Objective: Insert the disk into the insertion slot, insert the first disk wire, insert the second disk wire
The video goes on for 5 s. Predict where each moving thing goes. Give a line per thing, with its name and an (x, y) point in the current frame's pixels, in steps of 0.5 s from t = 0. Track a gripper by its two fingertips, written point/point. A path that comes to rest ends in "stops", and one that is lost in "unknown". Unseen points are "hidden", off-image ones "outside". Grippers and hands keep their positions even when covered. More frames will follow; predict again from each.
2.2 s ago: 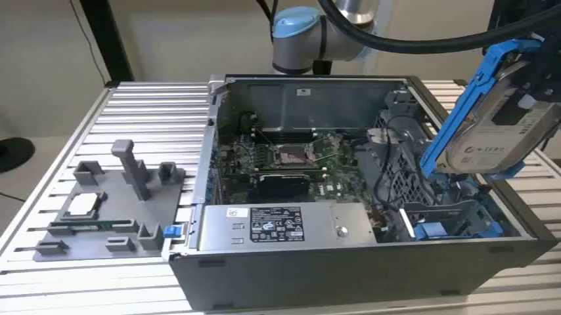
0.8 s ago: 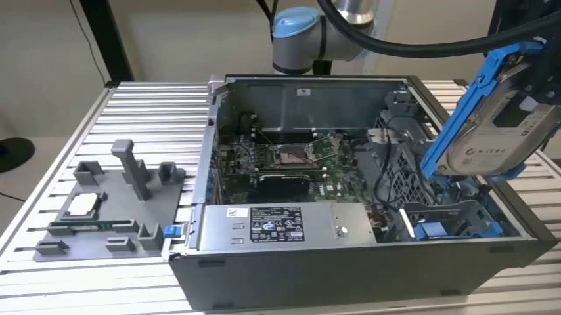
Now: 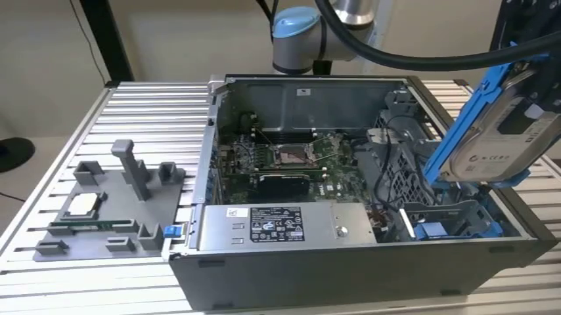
hard disk in blue caddy: (506, 124) (508, 129) (509, 132) (506, 140) (502, 148) (497, 155) (492, 161) (488, 165) (485, 167) (482, 169) (478, 172)
gripper: (498, 123)/(498, 123) (500, 127)/(500, 127) (501, 132)/(501, 132) (499, 141)/(499, 141) (496, 148)/(496, 148) (493, 154)/(493, 154) (488, 160)/(488, 160) (485, 163)/(485, 163) (482, 165)/(482, 165) (477, 166)/(477, 166) (473, 170)/(473, 170)

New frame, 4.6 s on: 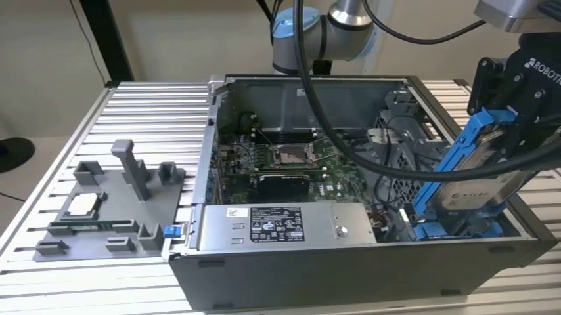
hard disk in blue caddy: (481, 169) (477, 173) (474, 176) (470, 178) (466, 182) (462, 187) (460, 192) (459, 197) (458, 202) stops
gripper: (477, 167)/(477, 167) (472, 171)/(472, 171) (469, 172)/(469, 172) (466, 174)/(466, 174) (462, 179)/(462, 179) (458, 184)/(458, 184) (457, 185)/(457, 185) (446, 153)/(484, 209) (445, 152)/(483, 209) (445, 153)/(482, 209) (455, 184)/(455, 184)

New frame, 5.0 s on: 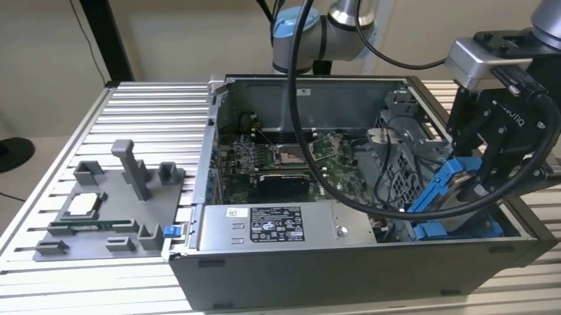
hard disk in blue caddy: (456, 202) (457, 196) (457, 193) (455, 194) (451, 199) (440, 215) (430, 231) stops
gripper: (455, 184)/(455, 184) (457, 181)/(457, 181) (459, 178)/(459, 178) (456, 179)/(456, 179) (450, 183)/(450, 183) (438, 153)/(472, 209) (442, 146)/(477, 202) (446, 139)/(483, 195) (451, 139)/(490, 195) (450, 141)/(491, 197) (448, 144)/(492, 198)

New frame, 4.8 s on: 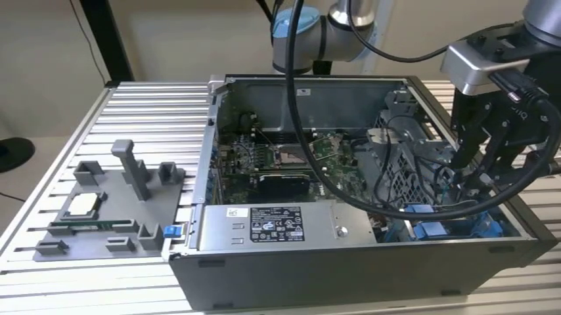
gripper: (449, 143)/(492, 198) (448, 145)/(493, 199) (446, 145)/(491, 199) (461, 175)/(461, 175) (460, 175)/(460, 175) (461, 173)/(461, 173) (463, 178)/(463, 178) (462, 183)/(462, 183) (462, 187)/(462, 187) (466, 189)/(466, 189) (468, 190)/(468, 190)

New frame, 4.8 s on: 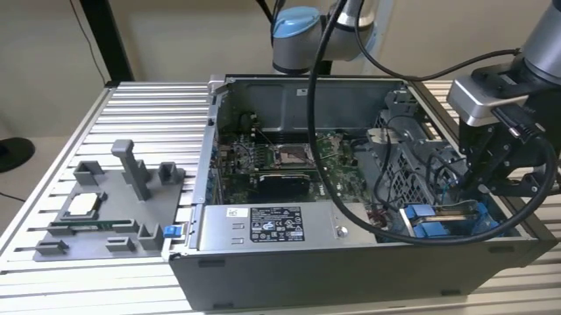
gripper: (468, 190)/(468, 190) (466, 191)/(466, 191) (468, 192)/(468, 192) (470, 195)/(470, 195) (468, 195)/(468, 195) (466, 193)/(466, 193) (467, 195)/(467, 195) (469, 199)/(469, 199) (467, 199)/(467, 199) stops

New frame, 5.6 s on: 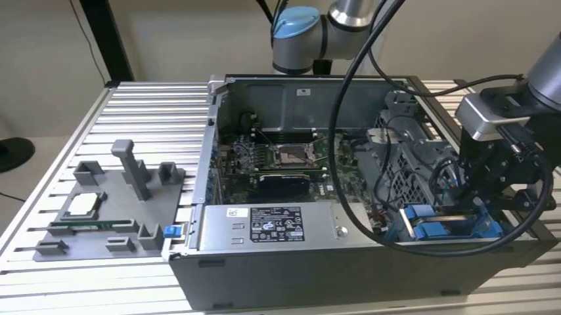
gripper: (463, 202)/(463, 202) (462, 203)/(462, 203) (460, 205)/(460, 205) (460, 205)/(460, 205) (466, 197)/(466, 197) (473, 189)/(473, 189) (480, 186)/(480, 186) (486, 185)/(486, 185) (481, 154)/(522, 208) stops

